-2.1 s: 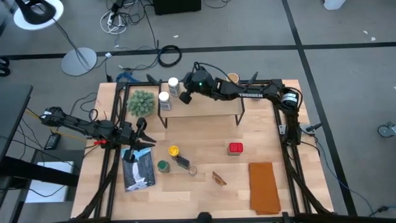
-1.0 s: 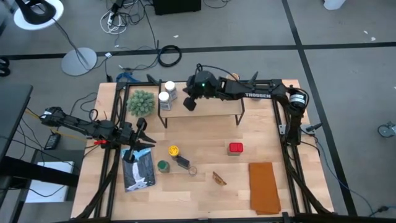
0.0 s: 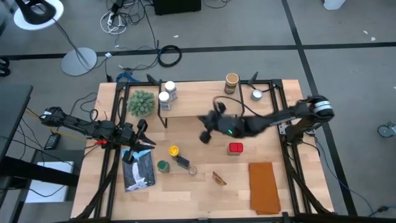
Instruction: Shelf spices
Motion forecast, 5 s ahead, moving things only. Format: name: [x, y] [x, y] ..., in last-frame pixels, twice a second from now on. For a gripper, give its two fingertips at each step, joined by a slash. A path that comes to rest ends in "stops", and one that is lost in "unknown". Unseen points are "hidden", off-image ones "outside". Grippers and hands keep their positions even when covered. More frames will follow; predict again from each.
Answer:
robot's right gripper: [198, 116]/[198, 116] [192, 128]/[192, 128] [177, 104]/[177, 104] [179, 88]/[179, 88] [174, 86]/[174, 86] [171, 88]/[171, 88] [176, 89]/[176, 89] [173, 91]/[173, 91] [175, 90]/[175, 90] [179, 77]/[179, 77] [176, 75]/[176, 75]

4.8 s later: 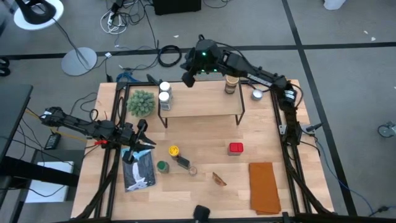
robot's right gripper: [180, 68]/[180, 68] [178, 84]/[178, 84] [174, 89]/[174, 89] [175, 86]/[175, 86] [170, 83]/[170, 83] [170, 83]/[170, 83] [173, 83]/[173, 83] [170, 101]/[170, 101] [173, 100]/[173, 100] [185, 98]/[185, 98] [222, 116]/[222, 116]

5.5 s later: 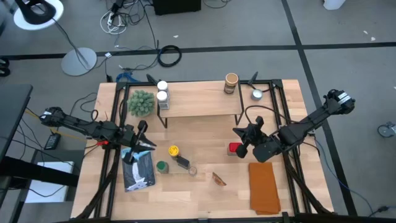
robot's left gripper: [156, 146]/[155, 149] [156, 142]/[155, 146] [157, 123]/[158, 125] [157, 120]/[157, 120] [156, 113]/[156, 113] [162, 112]/[162, 112] [165, 112]/[165, 112] [161, 110]/[161, 110] [158, 116]/[158, 116] [158, 128]/[158, 128] [160, 135]/[160, 135]
robot's right gripper: [233, 129]/[233, 129] [230, 130]/[230, 130] [229, 130]/[229, 130] [229, 130]/[229, 130] [229, 130]/[229, 130] [229, 130]/[229, 130] [229, 130]/[229, 130] [229, 132]/[229, 131] [228, 133]/[229, 133] [226, 137]/[226, 136] [204, 140]/[204, 139]

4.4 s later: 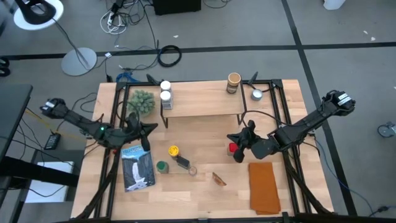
yellow-capped spice jar: [174, 152] [174, 152] [174, 152] hidden hidden [184, 141] [192, 114] [200, 95] stops
robot's left gripper: [158, 125]/[158, 125] [160, 135]/[160, 135] [161, 137]/[161, 137] stops
robot's right gripper: [227, 136]/[227, 135] [211, 138]/[211, 138] [185, 148]/[184, 144] [173, 160]/[170, 146] [172, 151]/[172, 140] [176, 149]/[176, 139] [189, 105]/[193, 95] [195, 93]/[200, 84] [195, 94]/[200, 84] [194, 91]/[201, 78] [210, 93]/[218, 80]

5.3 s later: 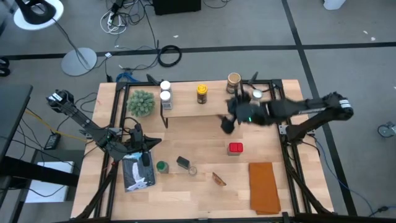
robot's right gripper: [216, 114]/[225, 101] [204, 126]/[211, 112] [199, 121]/[206, 108] [201, 106]/[209, 96] [198, 113]/[203, 102] [201, 107]/[208, 96] [197, 113]/[201, 102] [200, 110]/[206, 98] [197, 107]/[203, 96] [195, 112]/[200, 101] [217, 121]/[222, 110]

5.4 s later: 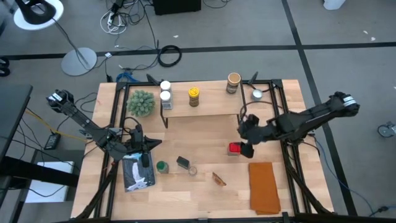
red-lidded spice tin: [235, 149] [235, 149] hidden [218, 104] [213, 100] stops
robot's right gripper: [234, 143]/[237, 130] [236, 156]/[237, 144] [236, 150]/[236, 143] [222, 115]/[222, 107] [214, 104]/[214, 96] [214, 103]/[214, 91] [222, 101]/[225, 89] [210, 136]/[213, 123] [185, 152]/[190, 140] [182, 163]/[186, 151] [182, 164]/[187, 153]

